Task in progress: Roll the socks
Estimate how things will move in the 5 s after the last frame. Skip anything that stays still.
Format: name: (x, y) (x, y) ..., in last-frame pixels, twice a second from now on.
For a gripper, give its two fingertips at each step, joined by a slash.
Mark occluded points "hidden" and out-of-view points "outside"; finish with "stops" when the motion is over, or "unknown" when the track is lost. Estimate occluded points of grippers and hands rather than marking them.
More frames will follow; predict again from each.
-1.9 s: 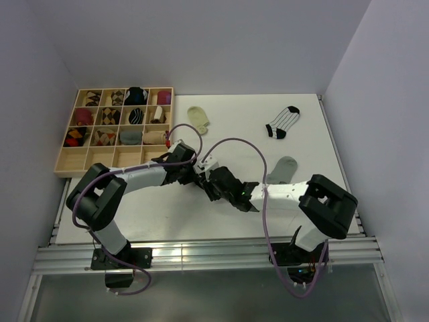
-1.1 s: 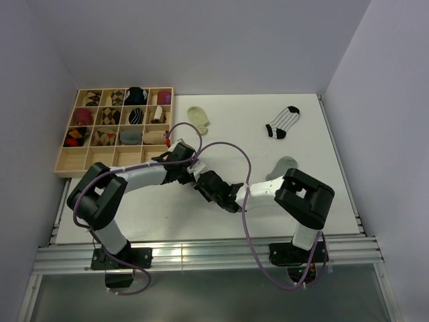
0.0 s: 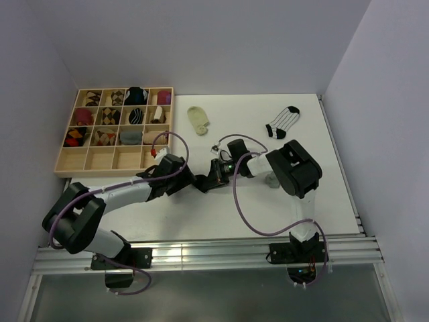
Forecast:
robot's left gripper: (180, 187)/(195, 178) (188, 181)/(196, 176) (194, 178)/(196, 177) (200, 176)/(202, 176) (202, 176)/(204, 175) (197, 176)/(205, 174) (182, 172)/(199, 165) (180, 188)/(195, 179) (190, 183)/(203, 176) (199, 179)/(209, 173) (206, 176)/(209, 174)
robot's right gripper: (202, 189)/(202, 189) (202, 189)/(202, 189) (203, 184)/(208, 183) (199, 192)/(207, 185) (203, 190)/(209, 185) (207, 186)/(207, 186) (205, 187)/(205, 187) (203, 186)/(203, 186) (206, 184)/(206, 184) (209, 184)/(209, 184) (209, 183)/(211, 184)

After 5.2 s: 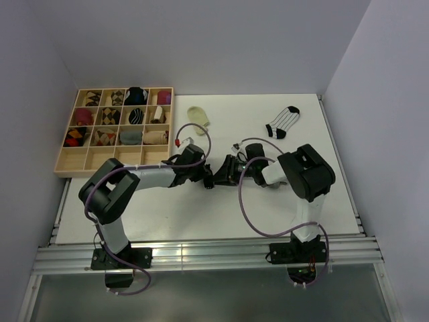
black sock: (208, 180) (199, 182) (154, 143) (94, 145) (78, 149) (76, 156) (77, 161) (76, 162) (74, 162) (74, 162) hidden
robot's left gripper: (207, 175)/(209, 174) (197, 175)/(200, 174) (147, 135)/(150, 133) (81, 140)/(84, 138) (67, 144)/(69, 142) (72, 155)/(74, 153) (70, 160)/(72, 158) (71, 162)/(74, 160) (67, 165)/(77, 157) (56, 144)/(74, 128) (87, 119)/(111, 108)
robot's right gripper: (211, 179)/(215, 182) (233, 163)/(243, 165) (252, 157)/(271, 158) (250, 162)/(268, 163) (250, 166)/(268, 166) (251, 169)/(269, 169) (252, 168)/(270, 168) (252, 168)/(270, 168) (252, 168)/(270, 168) (260, 166)/(281, 170) (265, 169)/(284, 177)

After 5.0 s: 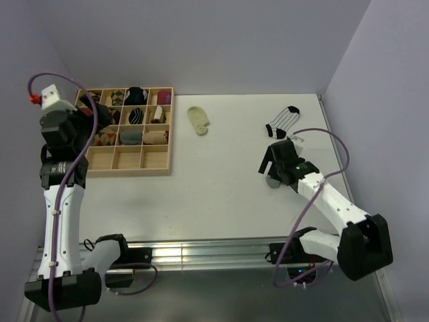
grey sock: (282, 172) (268, 174) (241, 180) (235, 181) (234, 181) (234, 181) (234, 181) (232, 182) (228, 185) (221, 189) (215, 191)
robot's left gripper: (82, 120)/(105, 107) (128, 148)/(150, 143) (130, 150)/(151, 146) (130, 151)/(152, 147) (131, 151)/(153, 147) (132, 152)/(153, 148) (132, 152)/(153, 148) (132, 152)/(153, 148) (132, 152)/(153, 148) (132, 152)/(153, 148) (147, 163)/(166, 158)
robot's right gripper: (264, 169)/(284, 177) (256, 175)/(273, 182) (218, 183)/(236, 189) (215, 171)/(228, 172) (236, 171)/(243, 171) (222, 188)/(233, 182) (218, 196)/(227, 189) (218, 197)/(226, 191) (215, 195)/(217, 192) (208, 197)/(208, 197) (201, 202)/(201, 202)

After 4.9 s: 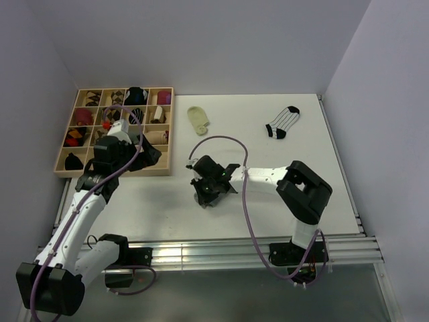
robot's left gripper: (141, 158)/(160, 153) (172, 181)/(188, 176) (185, 196)/(200, 189) (189, 193)/(198, 189) (191, 193)/(196, 190) (190, 192)/(198, 189) (192, 190)/(204, 186) (187, 180)/(200, 175) (165, 174)/(178, 166) (161, 177)/(174, 170) (161, 178)/(174, 171)
robot's right gripper: (201, 203)/(201, 203) (201, 200)/(201, 200) (199, 199)/(199, 199) (201, 200)/(201, 200) (204, 198)/(204, 198) (209, 197)/(209, 197) (211, 197)/(211, 197) (209, 195)/(212, 194) (203, 199)/(211, 193) (204, 203)/(210, 196) (208, 199)/(215, 193)

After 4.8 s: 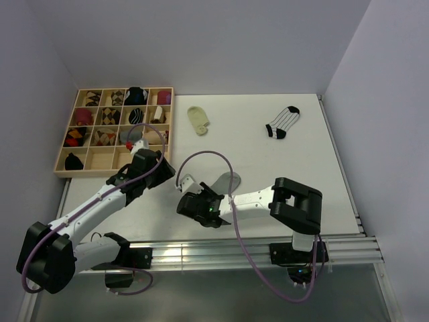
robot's left gripper: (161, 178)/(174, 170) (160, 178)/(174, 171) (161, 179)/(174, 172) (161, 180)/(174, 173) (168, 181)/(181, 175) (180, 192)/(193, 188) (189, 190)/(202, 187) (195, 187)/(207, 185) (202, 184)/(213, 183) (197, 186)/(209, 185) (196, 188)/(208, 188)
robot's right gripper: (207, 199)/(214, 193) (207, 200)/(214, 193) (206, 195)/(212, 190) (210, 196)/(210, 196) (206, 190)/(206, 190) (208, 191)/(208, 191) stops

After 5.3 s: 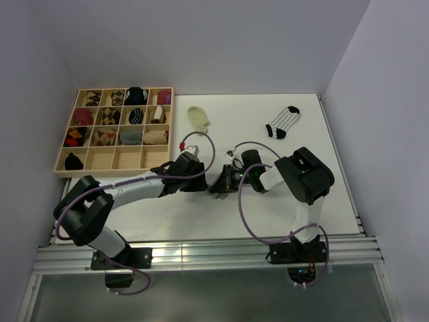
robot's left gripper: (195, 187)/(207, 186) (197, 188)/(208, 188) (199, 186)/(210, 186) (203, 184)/(212, 184) (206, 180)/(214, 181) (207, 180)/(215, 181) (207, 182)/(215, 182) (195, 190)/(213, 188) (197, 189)/(210, 182) (204, 186)/(211, 181) (209, 183)/(209, 183)
robot's right gripper: (211, 191)/(211, 191) (211, 191)/(211, 191) (211, 191)/(211, 191) (211, 189)/(212, 190) (215, 185)/(220, 186) (219, 183)/(224, 184) (225, 186)/(225, 186) (223, 185)/(223, 185) (220, 184)/(220, 184) stops

